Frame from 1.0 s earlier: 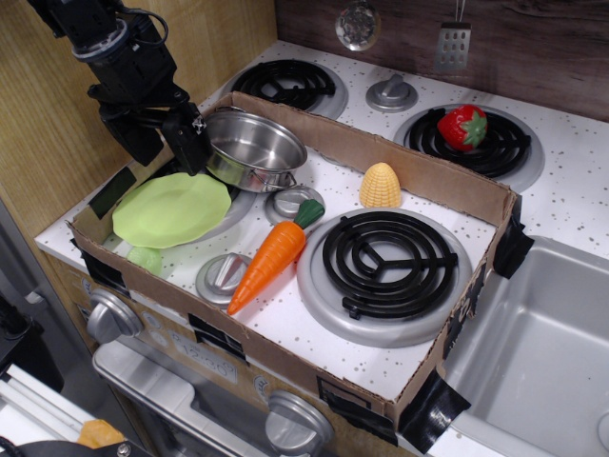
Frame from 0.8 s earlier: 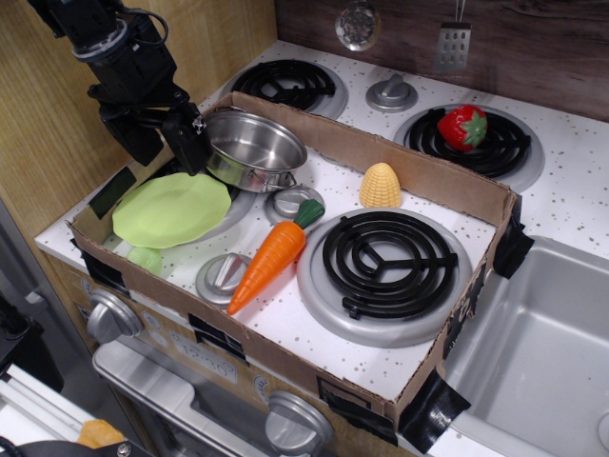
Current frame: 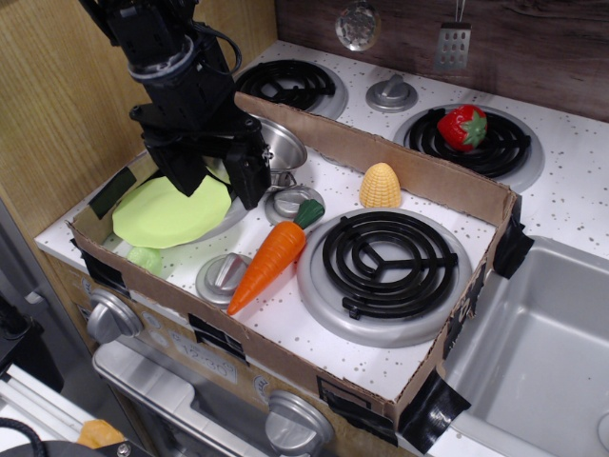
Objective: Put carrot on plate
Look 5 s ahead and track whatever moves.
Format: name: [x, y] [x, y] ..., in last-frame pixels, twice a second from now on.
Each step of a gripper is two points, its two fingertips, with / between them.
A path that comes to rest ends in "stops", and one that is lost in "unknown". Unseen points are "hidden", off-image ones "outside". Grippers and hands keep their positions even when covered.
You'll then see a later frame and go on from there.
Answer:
orange toy carrot: [275, 255] [275, 255] [275, 255] [274, 254] [258, 228] [219, 180] [180, 169] [154, 169] [184, 172] [162, 182] [154, 183]
black robot gripper: [188, 195]/[250, 208] [226, 239]/[283, 257] [243, 252]/[295, 275] [251, 258]/[291, 276] [237, 234]/[278, 251] [196, 190]/[239, 205] [157, 186]/[203, 191] [131, 192]/[179, 186] [160, 194]/[205, 189] [134, 154]/[197, 152] [152, 92]/[226, 99]

